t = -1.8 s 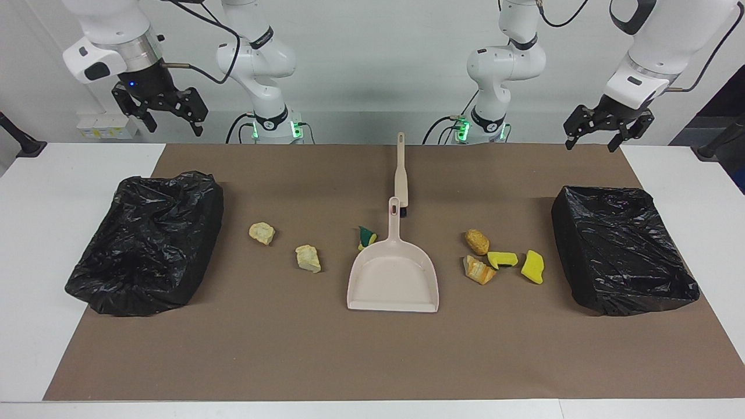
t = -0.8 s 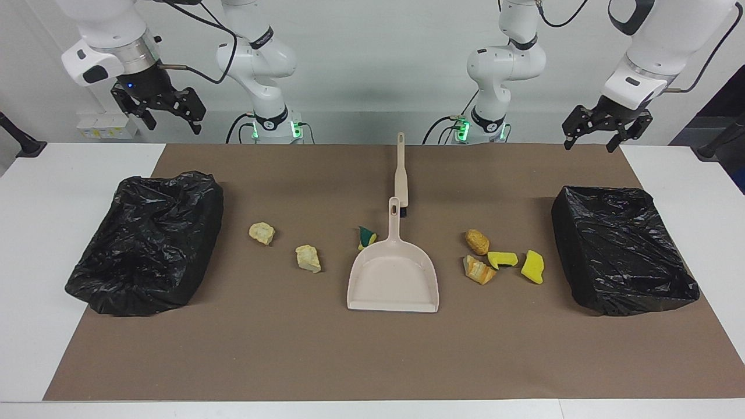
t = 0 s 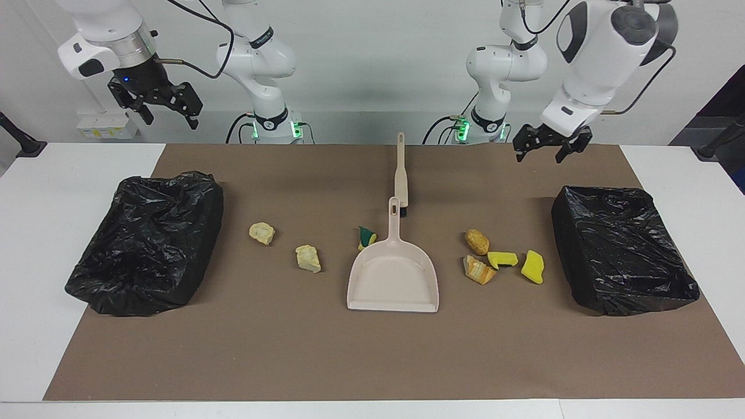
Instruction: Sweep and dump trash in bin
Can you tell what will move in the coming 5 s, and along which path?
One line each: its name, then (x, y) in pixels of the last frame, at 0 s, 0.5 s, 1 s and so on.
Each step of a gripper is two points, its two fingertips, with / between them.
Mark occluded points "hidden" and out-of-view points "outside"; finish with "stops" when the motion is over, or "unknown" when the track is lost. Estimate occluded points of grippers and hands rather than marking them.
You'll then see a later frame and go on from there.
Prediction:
beige dustpan: (393, 271) (393, 271) (393, 271) (393, 271) (393, 271) (393, 271) (390, 271) (385, 269) (379, 260) (386, 246) (404, 232)
beige hand brush: (402, 178) (402, 178) (402, 178) (402, 178) (402, 178) hidden hidden (438, 177) (483, 185) (547, 222) (531, 243)
robot's left gripper: (505, 159)/(541, 160) (453, 154)/(486, 155) (411, 154)/(441, 156) (391, 150)/(418, 153) (393, 155)/(412, 157) (401, 156)/(408, 157) (417, 152)/(424, 152) (453, 149)/(461, 149) (507, 170)/(515, 168) (520, 211)/(528, 209) (510, 215)/(518, 214)
robot's right gripper: (154, 122)/(195, 127) (164, 123)/(206, 126) (222, 162)/(263, 161) (308, 200)/(344, 202) (358, 220)/(391, 225) (378, 228)/(408, 233) (387, 232)/(400, 234) (379, 223)/(391, 224) (361, 214)/(372, 211) (349, 217)/(356, 208) (365, 221)/(369, 213)

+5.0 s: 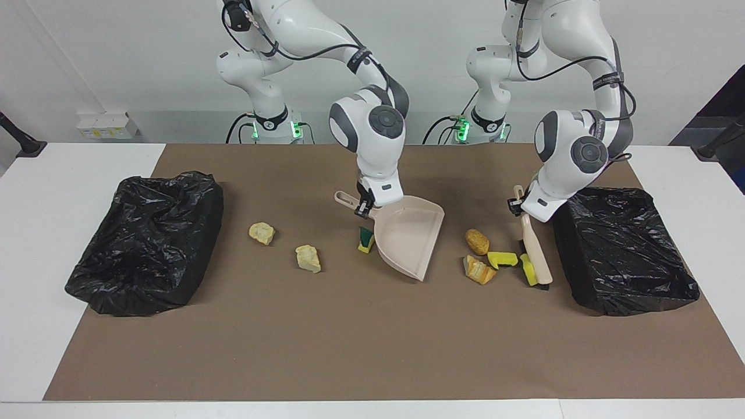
beige dustpan: (404, 232) (405, 236) (407, 235) (407, 235) (407, 236) (407, 236) (406, 235) (405, 235) (405, 235) (388, 232) (383, 232)
beige hand brush: (534, 243) (495, 241) (467, 238) (439, 225) (454, 211) (476, 205) (453, 205) (452, 201) (485, 225) (492, 262) (484, 267)
brown oval bread roll: (476, 241) (467, 237) (454, 232) (454, 228) (455, 227) (455, 227) (442, 227) (422, 226) (419, 226) (403, 223) (399, 222)
orange-crusted bread chunk: (478, 270) (459, 276) (448, 283) stops
narrow yellow sponge piece: (502, 260) (467, 258) (440, 258) (409, 250) (405, 248) (406, 248) (406, 247) (406, 247) (405, 246) (390, 244) (386, 243)
wide yellow sponge piece: (530, 269) (486, 264) (454, 258) (418, 241) (409, 233) (407, 233) (405, 232) (403, 231) (403, 230) (388, 229) (384, 228)
robot's left gripper: (513, 214)/(521, 214) (480, 208)/(488, 208) (467, 210)/(475, 212) (444, 194)/(451, 198) (470, 174)/(478, 177) (473, 174)/(481, 175) (438, 178)/(446, 179) (448, 167)/(456, 169) (490, 187)/(498, 191) (501, 233)/(510, 237) (493, 237)/(502, 241)
robot's right gripper: (365, 220)/(369, 212) (365, 227)/(368, 218) (368, 227)/(370, 219) (367, 227)/(370, 219) (367, 227)/(370, 219) (367, 227)/(370, 219) (366, 226)/(369, 218) (365, 226)/(368, 218) (364, 226)/(367, 218) (346, 225)/(348, 216) (344, 224)/(346, 216)

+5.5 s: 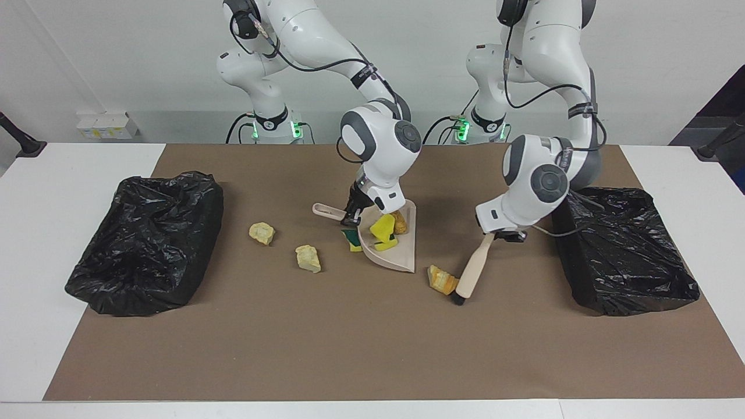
beige dustpan: (382, 232) (382, 233) (384, 239) (368, 243) (336, 243) (283, 230) (207, 211) (143, 200) (127, 196) (112, 187) (91, 176)
beige hand brush: (475, 264) (435, 220) (455, 204) (454, 190) (426, 181) (405, 180) (399, 179) stops
brown oval bread roll: (398, 222) (397, 225) (397, 227) (381, 229) (349, 228) (299, 215) (224, 196) (160, 185) (155, 184) (169, 190) (177, 199)
orange-crusted bread chunk: (442, 279) (400, 249) (396, 253) (378, 259) (344, 259) (290, 247) (209, 228) (142, 217) (134, 216) (153, 221) (178, 229)
narrow yellow sponge piece: (385, 243) (381, 242) (374, 246) (356, 252) (321, 252) (267, 238) (190, 218) (125, 205) (116, 200) (116, 192) (107, 182)
wide yellow sponge piece: (383, 227) (381, 227) (374, 231) (354, 235) (319, 233) (267, 219) (190, 198) (126, 186) (119, 182) (126, 177) (121, 169)
robot's left gripper: (472, 214)/(480, 219) (451, 188)/(458, 193) (462, 172)/(470, 176) (453, 153)/(462, 154) (414, 153)/(422, 153) (392, 154)/(400, 154) (390, 158)/(397, 158) (392, 167)/(417, 163) (442, 187)/(470, 183) (497, 192)/(527, 191) (541, 181)/(574, 184)
robot's right gripper: (344, 225)/(345, 216) (346, 227)/(348, 218) (345, 233)/(347, 224) (328, 242)/(330, 232) (286, 238)/(290, 228) (229, 227)/(235, 216) (147, 200)/(155, 190) (74, 181)/(83, 171) (62, 174)/(70, 164) (47, 155)/(57, 146) (32, 138)/(42, 129)

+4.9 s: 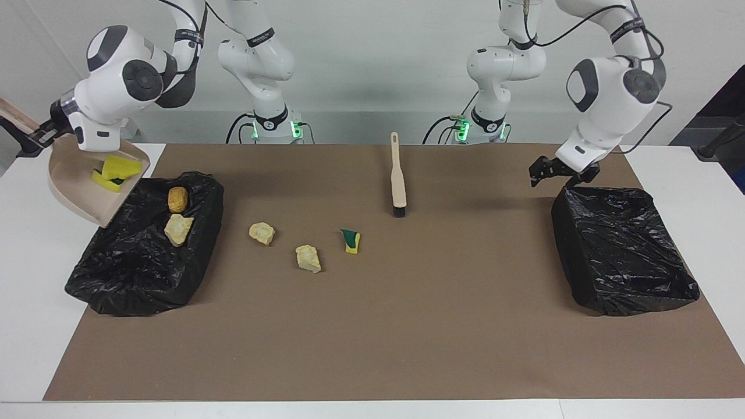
beige dustpan: (91, 176) (91, 175) (91, 173) (141, 188) (190, 198) (267, 218) (296, 235) (311, 242) (360, 261) (376, 290) (378, 293)
narrow yellow sponge piece: (107, 182) (123, 190) (150, 205) hidden hidden (151, 206) stops
wide yellow sponge piece: (121, 169) (129, 179) (143, 198) hidden (143, 199) stops
robot's left gripper: (533, 186)/(565, 188) (562, 158)/(600, 161) (583, 140)/(625, 143) stops
robot's right gripper: (33, 140)/(43, 131) (18, 131)/(27, 121) (42, 141)/(51, 132) (115, 166)/(123, 158) (169, 182)/(177, 173) (223, 191)/(233, 184) (274, 204)/(285, 199) (324, 203)/(336, 202) (363, 219)/(375, 219) (373, 248)/(385, 248) (369, 246)/(397, 247)

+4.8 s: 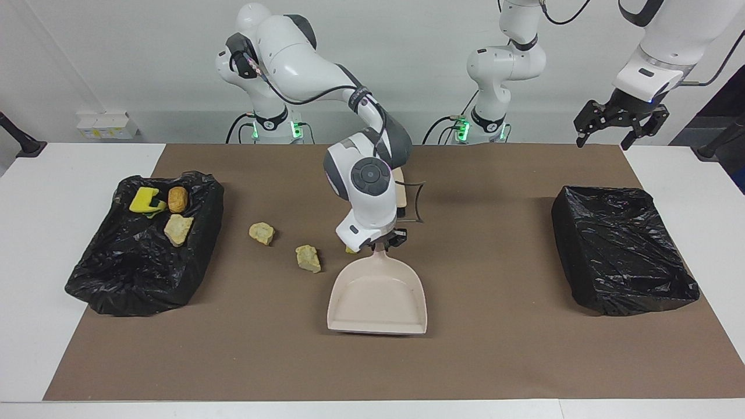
beige dustpan: (377, 292) (379, 296) (380, 296) (380, 296) (380, 296) (380, 296) (380, 296) (380, 296) (393, 297) (423, 288) (456, 244)
beige hand brush: (398, 178) (398, 178) (398, 178) (398, 178) (398, 178) (398, 178) hidden hidden (349, 180) (314, 193) (280, 206)
robot's left gripper: (582, 144)/(623, 147) (582, 144)/(623, 147) (581, 144)/(622, 147) (548, 182)/(590, 185) (466, 223)/(504, 223) (391, 252)/(425, 250) (370, 240)/(403, 242) (374, 242)/(397, 244) (394, 243)/(405, 244) (447, 219)/(458, 223) (500, 194)/(508, 202)
robot's right gripper: (372, 249)/(390, 249) (363, 233)/(398, 234) (355, 195)/(389, 195) (363, 167)/(393, 167) (378, 153)/(404, 153) (383, 157)/(401, 157) (388, 157)/(397, 157) (386, 162)/(393, 162) (351, 151)/(359, 152) (305, 168)/(313, 170) (280, 176)/(288, 178)

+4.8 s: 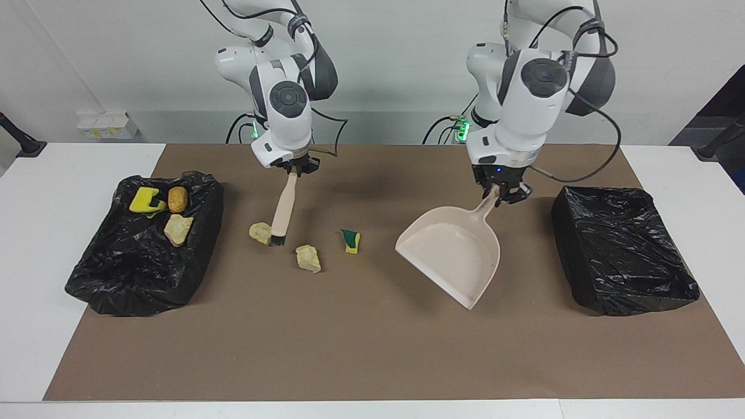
beige dustpan: (455, 249) (457, 234) (434, 234) (421, 234) (413, 234) (411, 235) (411, 235) (412, 237) (416, 242) stops
beige hand brush: (285, 205) (270, 208) (248, 213) (254, 220) (292, 225) (353, 219) (374, 215) (341, 234) (313, 257) (345, 247) (371, 233)
green and yellow sponge piece: (350, 241) (350, 241) (350, 241) (350, 241) (354, 240) (383, 232) (412, 225) stops
small pale bread chunk: (262, 233) (262, 233) (262, 233) (270, 235) (309, 239) (370, 237) (399, 231) (399, 235) (400, 241) stops
angular pale bread chunk: (307, 258) (307, 258) (307, 258) (307, 258) (322, 265) (339, 271) (340, 270) (340, 270) (350, 269) (373, 266) (402, 258)
robot's left gripper: (491, 196)/(501, 203) (490, 198)/(496, 207) (463, 204)/(468, 212) (451, 205)/(456, 212) stops
robot's right gripper: (289, 174)/(297, 175) (263, 181)/(271, 183) (248, 187)/(256, 190) (277, 197)/(285, 198) (313, 200)/(321, 200) (365, 188)/(373, 186) (353, 192)/(361, 190) (297, 214)/(306, 214) (302, 234)/(310, 233) (362, 210)/(369, 208) (373, 200)/(381, 197)

